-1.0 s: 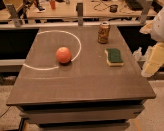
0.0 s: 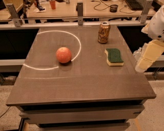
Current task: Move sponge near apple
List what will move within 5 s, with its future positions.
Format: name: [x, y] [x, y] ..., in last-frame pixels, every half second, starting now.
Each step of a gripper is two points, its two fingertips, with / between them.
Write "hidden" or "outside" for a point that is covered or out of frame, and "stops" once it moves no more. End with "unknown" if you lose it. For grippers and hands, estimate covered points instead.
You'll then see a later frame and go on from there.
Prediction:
green and yellow sponge: [114, 57] [114, 57] [114, 57] [114, 57] [114, 57] [114, 57] [113, 55] [112, 51] [110, 48] [101, 49] [92, 50]
robot gripper: [138, 70]/[142, 31] [130, 69]/[137, 35] [122, 68]/[131, 39] [116, 67]/[126, 42] [113, 67]/[121, 44] [110, 67]/[117, 45] [108, 64]/[114, 44] [107, 60]/[111, 41] [106, 55]/[109, 39] [96, 56]/[100, 40] [87, 57]/[92, 41]

